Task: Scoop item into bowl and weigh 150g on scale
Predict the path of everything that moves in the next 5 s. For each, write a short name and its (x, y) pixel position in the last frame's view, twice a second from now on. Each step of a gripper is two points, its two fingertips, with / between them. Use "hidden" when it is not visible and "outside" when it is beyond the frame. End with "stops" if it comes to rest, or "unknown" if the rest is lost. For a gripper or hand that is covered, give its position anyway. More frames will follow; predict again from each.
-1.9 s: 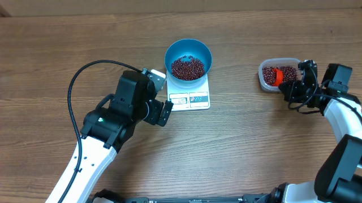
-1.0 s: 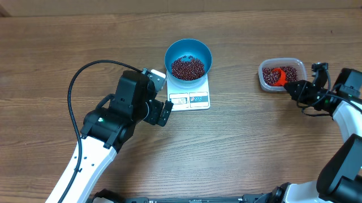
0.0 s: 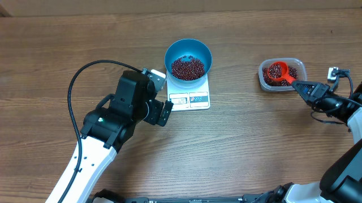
orange measuring scoop: (281, 73) (257, 68) (225, 59) (206, 53) (201, 51) (200, 50) (201, 49) (204, 49) stops
robot's right gripper: (293, 84)/(293, 84) (269, 79)/(269, 79) (241, 67)/(241, 67) (220, 61)/(220, 61) (213, 62)/(213, 61) (214, 60)/(214, 60) (216, 59)/(216, 59) stops

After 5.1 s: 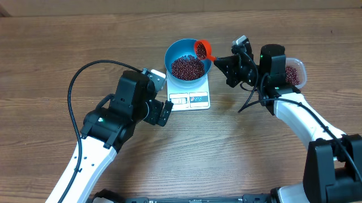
orange measuring scoop: (204, 51) (203, 52) (203, 54) (203, 54) (203, 55) (203, 56) (203, 56) stops
robot's right gripper: (217, 61)/(218, 61) (214, 64)/(214, 64) (216, 63)/(216, 63) (216, 63)/(216, 63) (217, 64)/(217, 64) (216, 65)/(216, 65) stops

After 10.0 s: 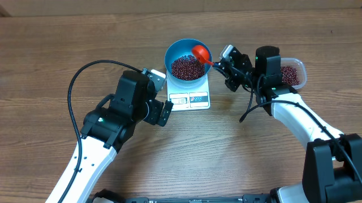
orange measuring scoop: (203, 55) (202, 53) (202, 51) (206, 46) (256, 45) (268, 58) (281, 71) (286, 79) (279, 77) (283, 73) (287, 69)
robot's right gripper: (216, 64)/(216, 64) (216, 64)/(217, 64) (216, 61)/(216, 61) (221, 56)/(221, 56) (269, 58)/(269, 58) (308, 73)/(308, 73) (295, 84)/(295, 84) (290, 86)/(290, 86) (280, 83)/(280, 83) (287, 82)/(288, 82) (293, 78)/(293, 78)

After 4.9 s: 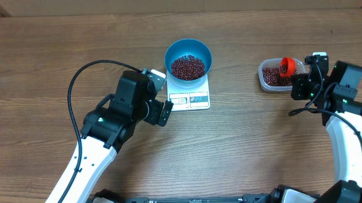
orange measuring scoop: (288, 68) (282, 70) (262, 71) (236, 69) (217, 66) (206, 61) (207, 53) (208, 50) (208, 51) (209, 52) (215, 52)
robot's right gripper: (293, 78)/(293, 78) (289, 80)/(289, 80) (276, 78)/(276, 78) (245, 79)/(245, 79) (230, 72)/(230, 72) (220, 71)/(220, 71) (222, 62)/(222, 62) (222, 61)/(222, 61) (222, 61)/(222, 61) (222, 61)/(222, 61) (226, 61)/(226, 61)

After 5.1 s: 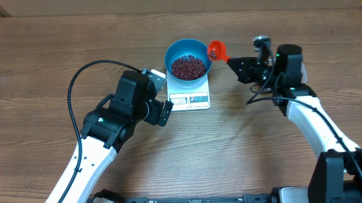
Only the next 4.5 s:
orange measuring scoop: (218, 52) (261, 54) (283, 59) (290, 72) (286, 72) (290, 72) (279, 75) (275, 74) (276, 75) (278, 77)
robot's right gripper: (233, 61)/(233, 61) (272, 65)/(272, 65) (291, 73)/(291, 73) (296, 82)/(296, 82) (292, 79)/(293, 79) (292, 80)/(292, 80) (280, 80)/(280, 80) (271, 79)/(286, 88) (276, 87)/(291, 96) (272, 88)/(297, 98)

